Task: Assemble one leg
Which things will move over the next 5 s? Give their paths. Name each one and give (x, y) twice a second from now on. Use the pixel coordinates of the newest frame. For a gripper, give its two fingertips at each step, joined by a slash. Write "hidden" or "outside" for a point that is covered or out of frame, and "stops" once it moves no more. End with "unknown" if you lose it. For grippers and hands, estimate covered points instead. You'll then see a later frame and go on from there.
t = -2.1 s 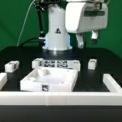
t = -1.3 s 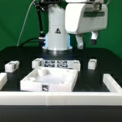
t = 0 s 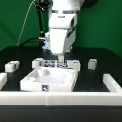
white square tabletop: (51, 79) (51, 79) (51, 79) (50, 80) (49, 81) (50, 82) (57, 83) (65, 84) (79, 85) (86, 86) (86, 86)
gripper: (62, 63)/(66, 58) (57, 68)/(61, 61) (56, 76)/(60, 69) (56, 76)/(59, 71) (57, 73)/(58, 73) (57, 73)/(57, 73) (60, 74)/(60, 74) (63, 75)/(63, 74) (76, 77)/(76, 76) (82, 77)/(82, 76) (83, 79)/(81, 74)

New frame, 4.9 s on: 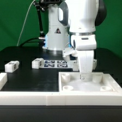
gripper: (83, 78)/(81, 75) (83, 80)/(81, 74) (83, 67)/(81, 62) (81, 62)/(82, 58) (76, 61)/(86, 58) (76, 61)/(92, 59) (77, 61)/(94, 60) (81, 60)/(97, 59) (82, 60)/(97, 60) (83, 58)/(99, 58) (86, 57)/(101, 57)

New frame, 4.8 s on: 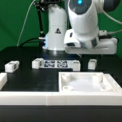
white table leg with tags: (92, 64) (92, 64) (92, 64) (93, 64) (93, 64) (93, 55) (93, 56) (89, 53) (86, 50) (89, 51) (94, 54)
gripper: (85, 57)/(100, 57) (87, 60)/(102, 61) (87, 62)/(101, 63) (91, 63)/(97, 63) (91, 63)/(97, 63) (91, 53)/(97, 53) (91, 55)/(98, 54) (83, 54)/(90, 53) (82, 49)/(89, 48) (85, 50)/(93, 49) (89, 53)/(98, 52)

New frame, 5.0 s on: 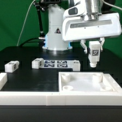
white table leg with tags: (94, 54) (98, 55) (107, 63) (108, 67) (108, 71) (107, 74) (107, 78) stops
gripper: (89, 53)/(98, 52) (95, 54)/(104, 53) (102, 62)/(111, 61) (103, 64)/(112, 62) (101, 70)/(110, 68) (101, 73)/(110, 72) (100, 77)/(109, 75) (99, 77)/(109, 75) (94, 77)/(115, 75) (95, 71)/(116, 69) (99, 71)/(120, 67)

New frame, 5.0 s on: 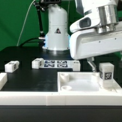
white table leg with tags: (106, 77) (106, 77) (106, 77) (105, 78) (104, 78) (104, 78) (105, 77) (109, 78) (110, 78) (110, 78) (108, 77)
gripper: (99, 71)/(120, 67) (96, 73)/(118, 68) (101, 72)/(111, 70) (99, 73)/(110, 71) (98, 73)/(107, 74) (98, 72)/(104, 74) (102, 70)/(103, 73) (101, 69)/(108, 75) (97, 70)/(115, 73) (97, 71)/(120, 72) (97, 75)/(116, 74)

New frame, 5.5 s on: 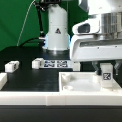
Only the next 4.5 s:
gripper: (101, 75)/(112, 74) (99, 75)/(109, 75) (101, 74)/(108, 76) (103, 74)/(107, 77) (100, 72)/(111, 78) (97, 72)/(119, 75) (94, 74)/(117, 73) (94, 74)/(115, 73) (99, 74)/(109, 74) (102, 74)/(112, 76)

